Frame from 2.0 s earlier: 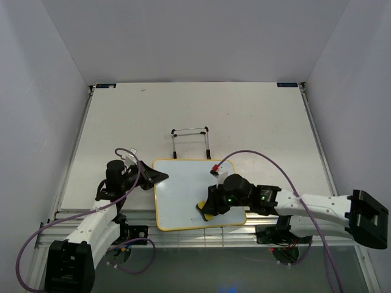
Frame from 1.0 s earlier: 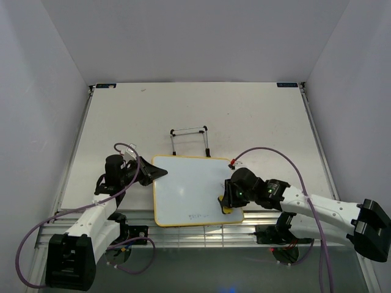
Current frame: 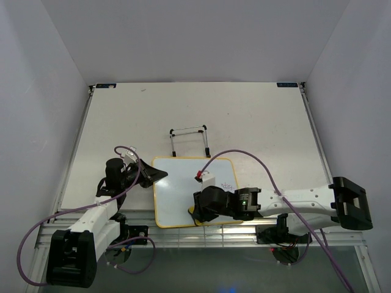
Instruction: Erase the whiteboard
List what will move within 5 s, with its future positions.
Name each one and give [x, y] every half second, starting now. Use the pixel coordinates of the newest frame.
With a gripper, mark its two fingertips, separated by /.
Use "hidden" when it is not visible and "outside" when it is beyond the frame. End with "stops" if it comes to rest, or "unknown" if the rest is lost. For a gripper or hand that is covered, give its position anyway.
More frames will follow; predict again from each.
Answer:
yellow eraser: [196, 215] [217, 215] [167, 209] [196, 196] [223, 190] [231, 188] [233, 188] [208, 186] [231, 184] [247, 176] [256, 142]
robot's right gripper: [194, 215]/[199, 213] [215, 215]/[220, 214] [161, 211]/[166, 207] [192, 197]/[196, 194] [224, 189]/[229, 189] [229, 187]/[234, 188] [231, 187]/[237, 188] [203, 185]/[208, 184] [231, 187]/[237, 187] [246, 171]/[252, 171] [257, 131]/[263, 132]

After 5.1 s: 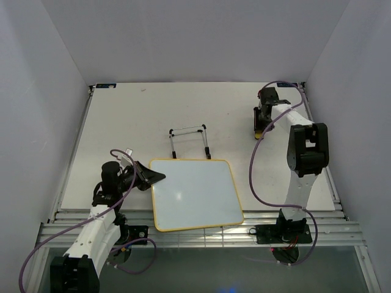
yellow-framed whiteboard: [195, 193] [195, 196] [195, 188] [198, 175] [199, 153] [198, 121] [193, 116] [193, 118] [190, 119] [189, 123] [188, 125]
robot's left gripper: [164, 176]/[165, 176] [165, 178]/[166, 178] [165, 168]/[165, 168] [165, 159]/[165, 159] [167, 133]/[167, 133] [171, 105]/[171, 105] [164, 99]/[165, 99] [164, 100]/[164, 100] [161, 103]/[161, 103] [161, 107]/[161, 107] [159, 111]/[159, 111]
robot's right gripper: [257, 131]/[263, 131] [257, 131]/[269, 132] [261, 128]/[279, 130] [254, 147]/[272, 148] [256, 140]/[274, 141] [257, 135]/[276, 134] [255, 137]/[273, 136] stops

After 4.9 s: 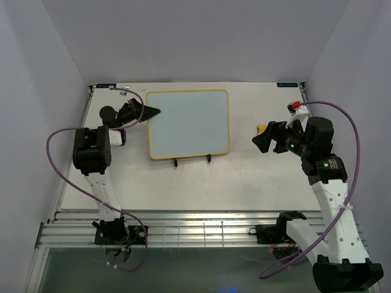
robot's left gripper: [159, 110]/[159, 110] [158, 114]/[158, 114] [156, 117]/[156, 117] [154, 118]/[155, 118] [150, 118]/[152, 120] [145, 116]/[151, 121] [140, 110]/[147, 112] [114, 89]/[129, 88] [104, 124]/[124, 119] [96, 145]/[120, 141] [98, 148]/[121, 142]
robot's right gripper: [253, 138]/[271, 135] [253, 138]/[270, 134] [252, 139]/[269, 134] [252, 139]/[268, 135] [251, 140]/[268, 136] [252, 140]/[269, 135] [253, 137]/[271, 134] [261, 134]/[280, 133] [271, 137]/[293, 136] [272, 148]/[294, 148] [270, 151]/[292, 151]

